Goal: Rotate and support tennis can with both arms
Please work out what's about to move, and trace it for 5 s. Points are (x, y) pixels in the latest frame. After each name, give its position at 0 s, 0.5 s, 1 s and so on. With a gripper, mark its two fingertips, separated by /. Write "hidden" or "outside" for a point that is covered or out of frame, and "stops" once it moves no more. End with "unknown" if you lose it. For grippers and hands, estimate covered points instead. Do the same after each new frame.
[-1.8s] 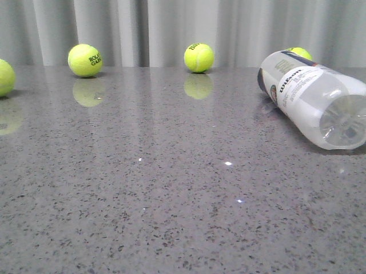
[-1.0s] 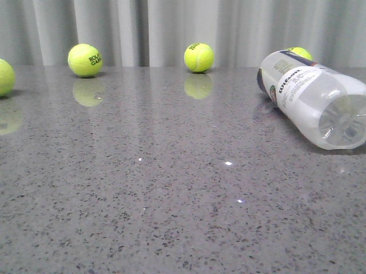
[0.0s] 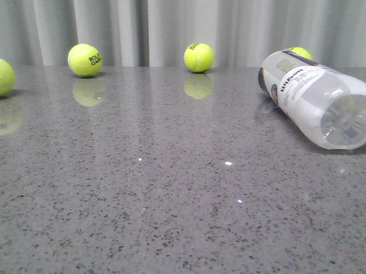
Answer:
Wilson tennis ball can: (312, 97) (312, 97) (312, 97) (315, 97) (317, 63) (275, 22) (229, 52) (214, 87) (213, 92) stops
robot's right gripper: outside outside (354, 48)/outside (307, 107)/(348, 115) (311, 100)/(347, 107) (275, 26)/(292, 17) (236, 102)/(231, 80) (227, 130)/(221, 108) (227, 133)/(220, 106) (227, 124)/(220, 97) (227, 124)/(220, 97)

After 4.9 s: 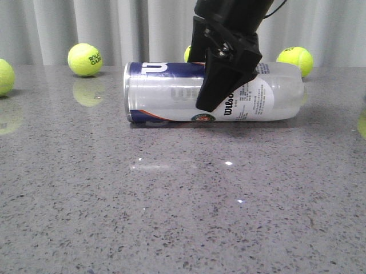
robot's right gripper: (227, 124)/(220, 97) (228, 124)/(221, 96) (230, 110)/(223, 82) (233, 105)/(225, 78) (239, 110)/(228, 84) (242, 109)/(230, 83) (246, 23)/(256, 4) outside outside outside outside

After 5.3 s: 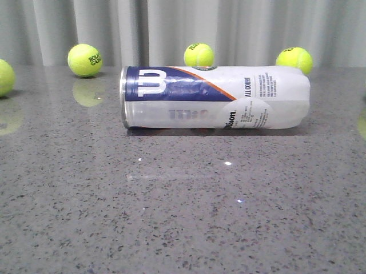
Wilson tennis ball can: (214, 97) (214, 96) (214, 97) (214, 97) (214, 97) (215, 96) (215, 96) (215, 96) (215, 93) (214, 79) (153, 9)
robot's left gripper: outside outside outside outside outside (10, 4)/outside (95, 73)/(118, 37) (143, 114)/(165, 82) (171, 96)/(189, 70) (184, 65)/(186, 63) outside

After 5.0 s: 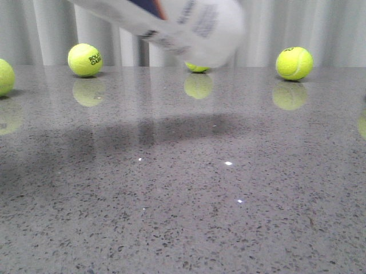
Wilson tennis ball can: (153, 9) (0, 51) (0, 87) (0, 94) hidden hidden hidden hidden hidden hidden hidden

